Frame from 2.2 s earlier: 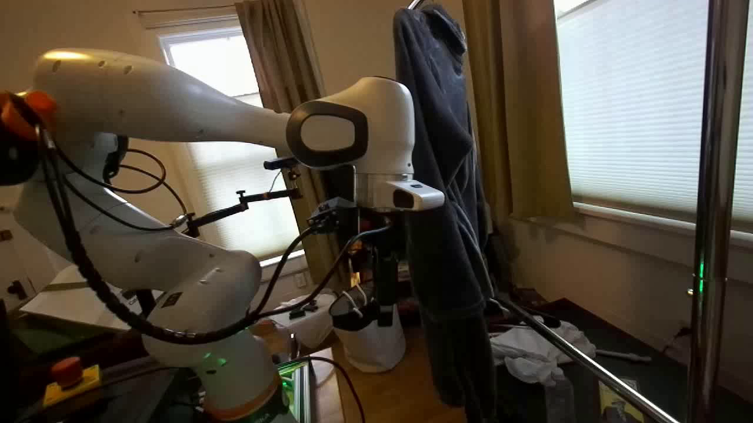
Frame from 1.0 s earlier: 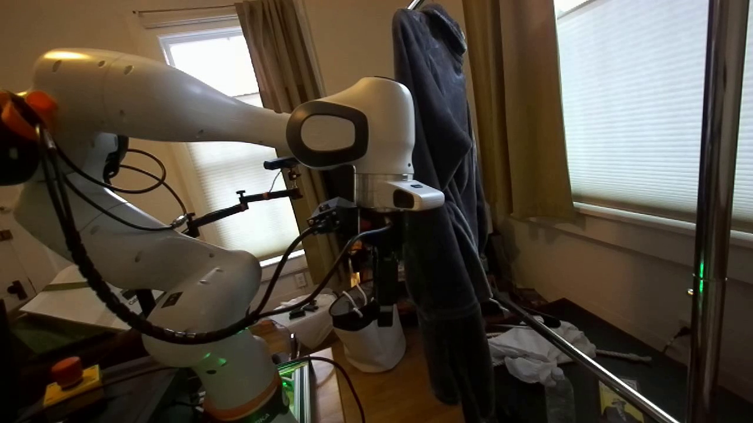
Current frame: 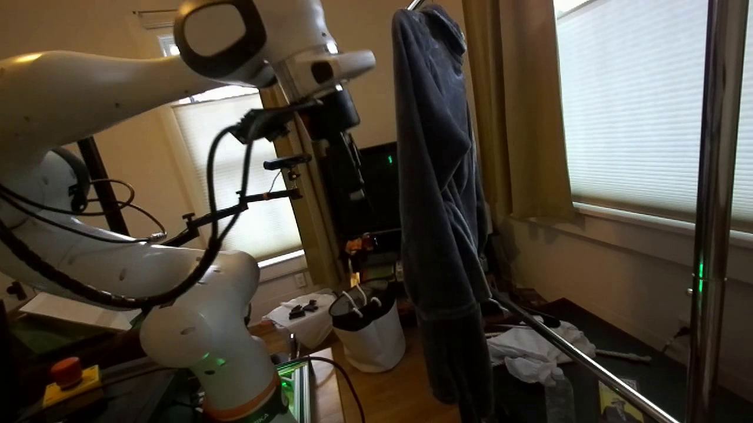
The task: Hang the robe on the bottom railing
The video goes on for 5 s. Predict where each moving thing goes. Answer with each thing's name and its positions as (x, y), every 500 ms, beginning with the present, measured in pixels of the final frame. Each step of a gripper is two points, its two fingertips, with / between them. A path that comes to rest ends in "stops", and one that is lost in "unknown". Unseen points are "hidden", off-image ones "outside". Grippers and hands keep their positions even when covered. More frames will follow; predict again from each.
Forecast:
gripper: (369, 214)/(369, 198) (376, 172)/(370, 159) (384, 109)/(362, 108) (385, 87)/(360, 87) (373, 18)/(339, 27) outside outside/(405, 13) (425, 8)/(386, 25) (419, 5)/(380, 22) (419, 5)/(380, 22) (405, 9)/(368, 26)

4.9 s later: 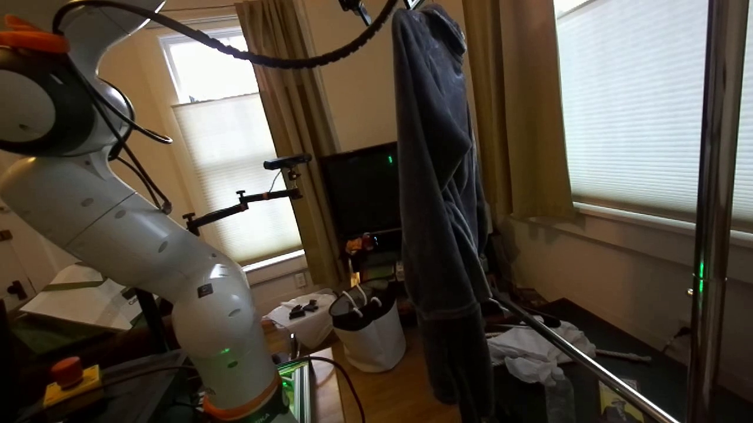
dark grey robe on a hanger: (444, 216) (444, 216) (443, 216) (441, 216) (440, 216) (437, 213) (433, 204) (434, 197) (436, 184) (429, 189) (421, 211)
gripper: (409, 7)/(371, 23) outside/(380, 10) (424, 10)/(388, 32) (424, 27)/(404, 38) (417, 31)/(414, 33) (414, 25)/(411, 27) (412, 12)/(409, 13) outside/(413, 0) outside outside outside

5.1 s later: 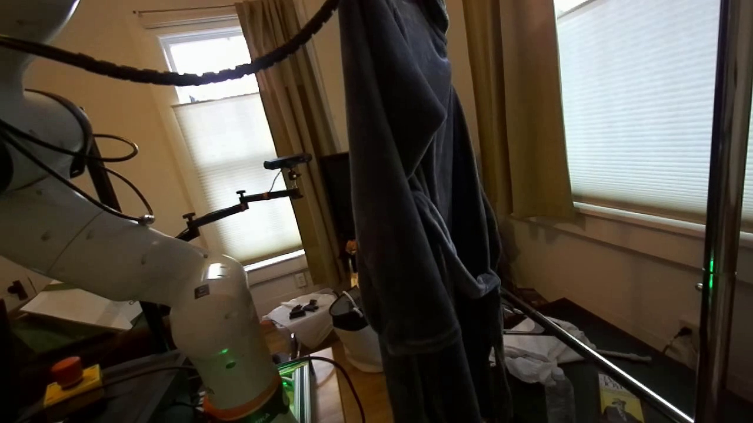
dark grey robe on a hanger: (420, 214) (411, 231) (394, 252) (349, 278) (309, 297) (305, 305) (307, 316) (330, 324) (357, 332) (389, 340) (445, 348)
gripper: outside outside (369, 54)/(367, 55) (319, 144)/(318, 145) (279, 201)/(278, 201) (280, 206)/(280, 205) (282, 224)/(282, 223) (303, 264)/(303, 262) (333, 293)/(333, 292) (388, 266)/(388, 264) (446, 284)/(446, 282)

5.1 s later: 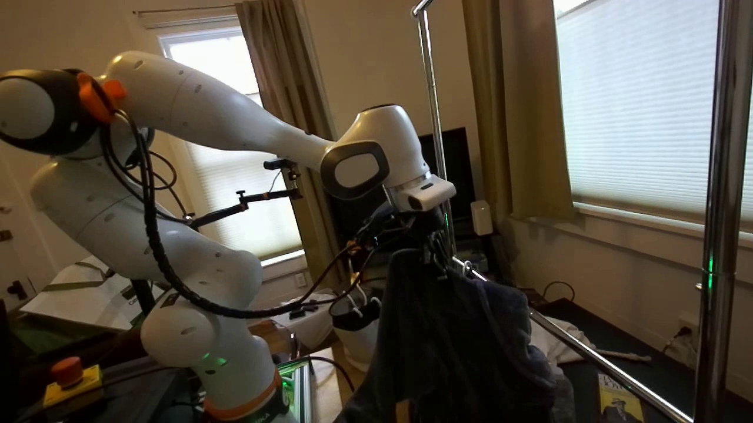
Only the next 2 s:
dark grey robe on a hanger: (453, 349) (472, 354) (508, 365) (529, 382) (527, 397)
gripper: (448, 287)/(449, 286) (467, 301)/(467, 299) (507, 320)/(507, 318) (543, 363)/(543, 361) (538, 378)/(532, 365)

